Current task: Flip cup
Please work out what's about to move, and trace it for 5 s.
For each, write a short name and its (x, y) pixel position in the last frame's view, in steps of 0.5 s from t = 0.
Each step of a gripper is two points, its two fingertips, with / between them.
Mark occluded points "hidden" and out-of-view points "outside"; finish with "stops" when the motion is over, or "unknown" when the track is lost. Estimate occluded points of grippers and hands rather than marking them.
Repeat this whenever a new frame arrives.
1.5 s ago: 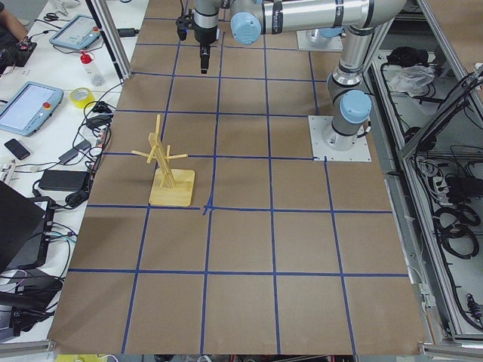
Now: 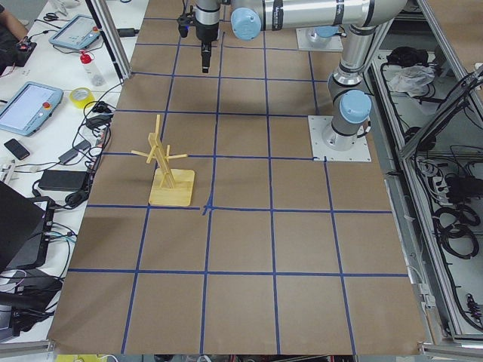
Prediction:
light blue cup: (209, 32) (209, 32) (209, 32) (209, 32) (209, 32) (209, 32) (209, 35) (209, 38) (208, 41) (206, 51) (210, 63)
robot's left gripper: (205, 73)/(205, 58) (204, 60)/(206, 45) (203, 58)/(206, 44) (204, 60)/(207, 46) stops
robot's right gripper: outside (197, 16)/(200, 6) (200, 28)/(203, 19) (203, 34)/(207, 24) (205, 37)/(208, 27) (207, 40)/(209, 31) (207, 38)/(208, 36) (207, 39)/(207, 37) (208, 48)/(206, 46) (210, 58)/(207, 55) (213, 67)/(209, 66)

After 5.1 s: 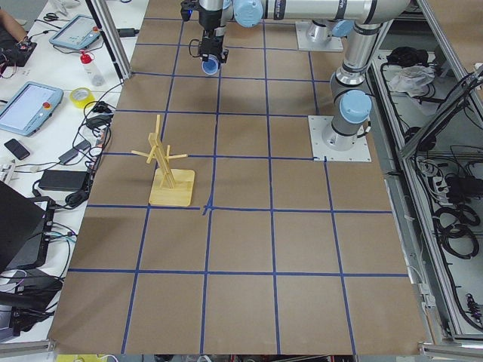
light blue cup: (211, 66) (214, 72) (216, 78) (218, 80) (218, 82) (217, 84) (217, 84) (217, 84) hidden hidden hidden
robot's left gripper: (205, 62)/(208, 48) (205, 62)/(208, 48) (205, 62)/(208, 48) (205, 63)/(208, 49) (205, 65)/(208, 52) (206, 68)/(210, 54) (202, 74)/(205, 60) (199, 89)/(203, 72) (202, 97)/(205, 80) (202, 95)/(202, 77) (212, 84)/(210, 66)
robot's right gripper: (214, 69)/(209, 68) (219, 78)/(214, 78) (218, 82)/(214, 81) (220, 84)/(216, 84) (223, 85)/(215, 84) (224, 83)/(212, 81) (220, 73)/(206, 70) (217, 48)/(201, 42) (219, 28)/(204, 20) (224, 5)/outside outside

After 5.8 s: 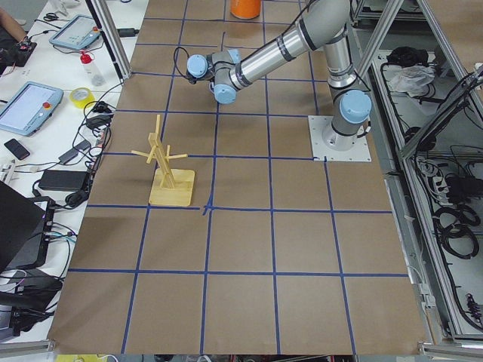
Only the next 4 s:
light blue cup: (217, 84) (208, 81) (200, 78) (187, 96) (175, 114) (178, 120) stops
robot's left gripper: (218, 82)/(216, 70) (215, 74)/(215, 72) (199, 70)/(199, 69) (175, 85)/(176, 84) (174, 107)/(174, 106) (182, 112)/(183, 111) (180, 113)/(182, 106) (185, 87)/(191, 73) (211, 57)/(215, 42)

